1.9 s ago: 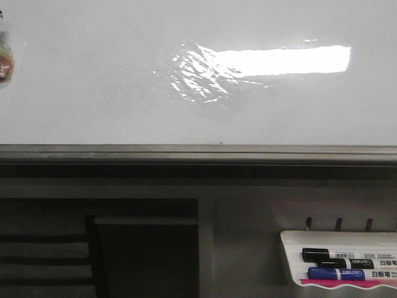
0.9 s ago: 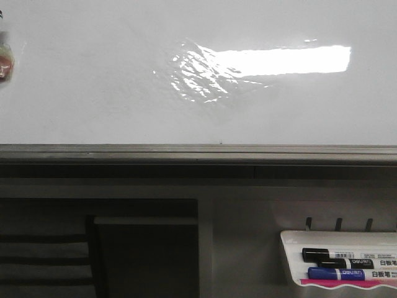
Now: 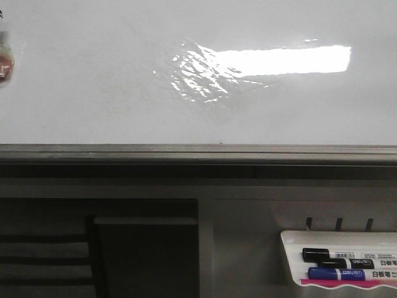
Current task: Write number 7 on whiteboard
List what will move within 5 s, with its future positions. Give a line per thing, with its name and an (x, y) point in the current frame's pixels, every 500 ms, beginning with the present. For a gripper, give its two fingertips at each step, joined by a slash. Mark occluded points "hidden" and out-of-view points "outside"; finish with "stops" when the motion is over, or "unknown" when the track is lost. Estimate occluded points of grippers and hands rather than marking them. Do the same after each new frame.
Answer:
white marker with taped red magnet: (2, 61) (2, 61) (2, 61) (2, 61) (2, 61) (2, 61) (2, 60) (2, 59) (1, 65) (0, 34) (79, 60)
left gripper: outside outside outside outside outside outside outside (12, 85)/(2, 70) outside outside (69, 113)/(67, 72)

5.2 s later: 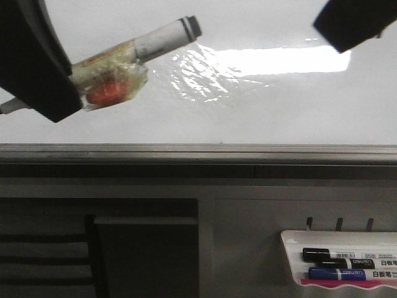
white marker with taped red magnet: (108, 70) (131, 63) (133, 63) (146, 58) (205, 33) (226, 32) (233, 42) (249, 63) (242, 85) (260, 35) (272, 4)
left gripper: (69, 113)/(67, 72) (94, 113)/(94, 68) (93, 113)/(95, 67) (80, 73)/(87, 35) outside outside outside outside outside outside (161, 64)/(163, 26)
right gripper: (328, 39)/(338, 19) (175, 68)/(188, 41) (141, 68)/(154, 46) (154, 59)/(165, 40) (209, 31)/(224, 22) (227, 29)/(243, 29) (232, 40)/(248, 40) (249, 61)/(265, 61) (248, 84)/(264, 82) (284, 35)/(296, 32) (305, 6)/(315, 0)

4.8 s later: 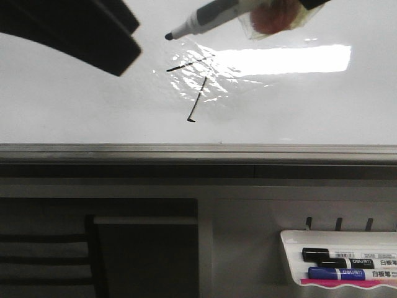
white marker with taped red magnet: (272, 2) (273, 6) (277, 11) (279, 16) (178, 20) (51, 23) (36, 37) (21, 52) (6, 66) stops
left gripper: (130, 63)/(135, 27) (215, 64)/(213, 24) (229, 57)/(226, 19) (228, 57)/(227, 21) (142, 53)/(141, 23) (34, 46)/(33, 25) (23, 48)/(22, 38) (13, 51)/(11, 52) (3, 53)/(0, 65) outside outside
right gripper: (306, 4)/(316, 0) (302, 10)/(312, 0) (303, 16)/(313, 0) (305, 19)/(314, 0) outside outside outside outside outside outside outside

